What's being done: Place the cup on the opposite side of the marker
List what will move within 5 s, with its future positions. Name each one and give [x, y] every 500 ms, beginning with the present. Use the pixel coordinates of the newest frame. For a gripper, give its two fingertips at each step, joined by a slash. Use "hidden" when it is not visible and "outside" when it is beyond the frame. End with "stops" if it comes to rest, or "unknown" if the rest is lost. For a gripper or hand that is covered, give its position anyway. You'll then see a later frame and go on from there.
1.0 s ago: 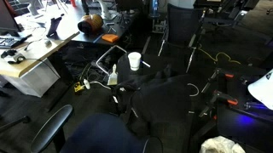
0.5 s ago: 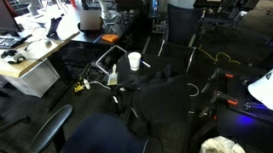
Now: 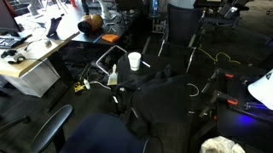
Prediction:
gripper: [221, 14]/[225, 17] [193, 14]/[191, 18] [170, 20]/[163, 24] [160, 25]/[151, 29] [154, 35]/[146, 39] [149, 43]/[141, 47] [146, 47]/[138, 52] [145, 51]/[137, 55] [145, 53]/[137, 57] [142, 55]/[139, 57] [139, 55]/[139, 55]

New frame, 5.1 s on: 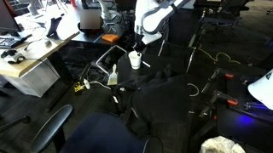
white paper cup: [135, 60] [134, 51] [146, 43] [159, 45] [168, 49] [172, 54] [174, 55] stops
gripper: [139, 55]/[139, 55] [138, 47]/[138, 47] [151, 40]/[150, 40] [165, 42]/[165, 42] [174, 47]/[174, 47] [179, 51]/[179, 51] [180, 54]/[180, 54] [182, 51]/[176, 50] [187, 44]/[176, 41] [187, 35]/[177, 34] [187, 32]/[180, 33]

